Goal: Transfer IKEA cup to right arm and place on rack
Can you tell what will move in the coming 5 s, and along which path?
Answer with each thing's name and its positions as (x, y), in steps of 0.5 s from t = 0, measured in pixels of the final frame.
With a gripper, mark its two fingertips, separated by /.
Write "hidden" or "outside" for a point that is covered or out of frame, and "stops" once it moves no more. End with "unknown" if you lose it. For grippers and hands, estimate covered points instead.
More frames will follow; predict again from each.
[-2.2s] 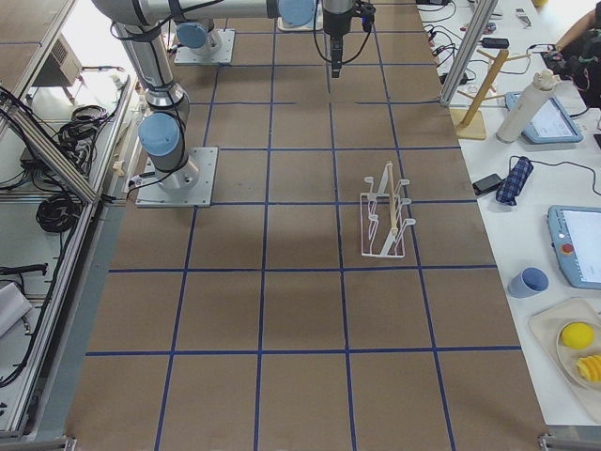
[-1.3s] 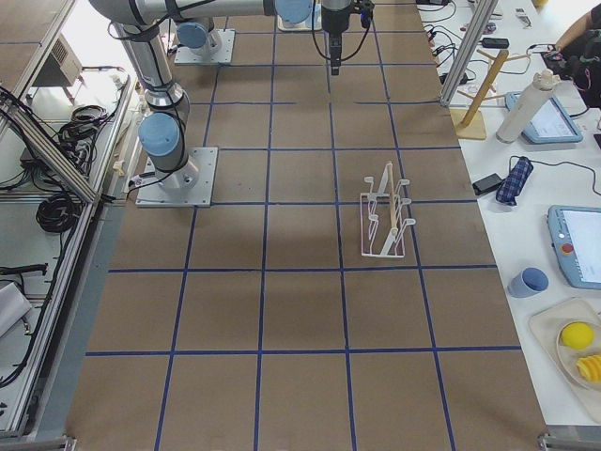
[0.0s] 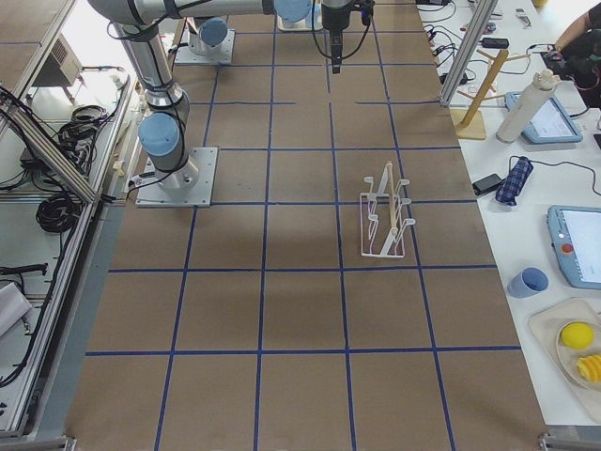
robot's left gripper: outside outside outside outside/(312, 3) (318, 2)/(312, 7) (316, 8)/(313, 11) (316, 6)/(316, 7) outside outside outside outside
robot's right gripper: (336, 56)/(337, 74) (336, 58)/(336, 76) (335, 58)/(335, 76) (334, 53)/(334, 73) (331, 46)/(325, 71) (330, 31)/(316, 58) (334, 18)/(317, 43) outside/(323, 20) outside/(324, 12) outside/(329, 14) outside/(334, 12)

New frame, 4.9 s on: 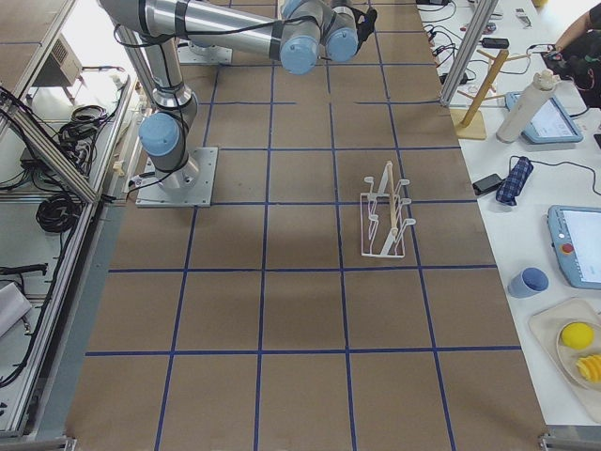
robot's right gripper: outside/(334, 11) outside/(329, 12) outside/(327, 8) outside/(325, 5) outside/(324, 5) outside/(325, 2) outside outside stops

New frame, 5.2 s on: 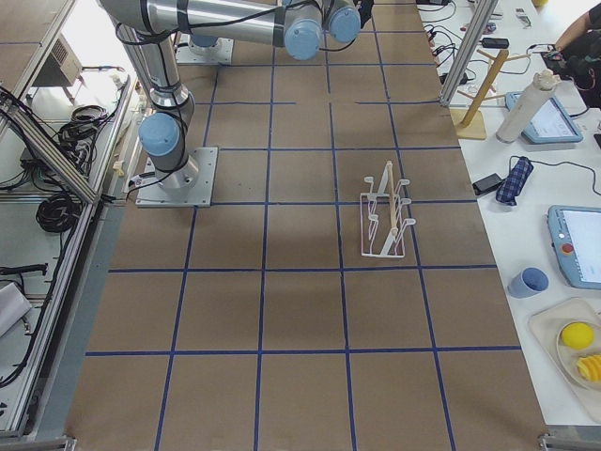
light blue cup: hidden hidden hidden (346, 106) (366, 144) (370, 159) (372, 170) (372, 179) (369, 183) stops
robot's right gripper: outside (333, 7)/(328, 27) (336, 49)/(333, 68) (353, 99)/(352, 113) (373, 131)/(372, 144) (377, 150)/(376, 164) (378, 162)/(376, 175) (380, 166)/(379, 180) (381, 157)/(380, 176) (367, 118)/(368, 138) (343, 72)/(346, 89)

